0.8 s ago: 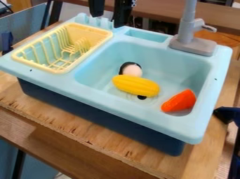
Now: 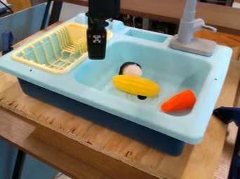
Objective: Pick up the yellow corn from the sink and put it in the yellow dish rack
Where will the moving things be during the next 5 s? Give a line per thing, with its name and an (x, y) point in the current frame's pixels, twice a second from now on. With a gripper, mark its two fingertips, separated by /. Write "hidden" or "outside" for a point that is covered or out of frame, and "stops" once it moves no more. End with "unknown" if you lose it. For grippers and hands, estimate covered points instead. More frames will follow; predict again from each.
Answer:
yellow corn: (136, 86) (136, 86) (137, 84) (141, 82) (144, 79) (142, 70) (115, 36) (89, 24) (69, 30) (60, 41) (54, 52)
black robot gripper: (97, 58)/(101, 41) (104, 70)/(118, 58) (111, 79)/(130, 69) (119, 81)/(136, 70) (127, 83)/(141, 71) (128, 78)/(140, 66) (101, 45)/(113, 34) (74, 33)/(88, 23) (55, 38)/(70, 28) (47, 48)/(61, 38) (44, 54)/(57, 46)

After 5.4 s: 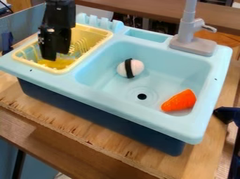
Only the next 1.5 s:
black robot gripper: (49, 59)/(63, 53) (52, 48)/(67, 40) (71, 39)/(84, 30) (82, 50)/(72, 33)

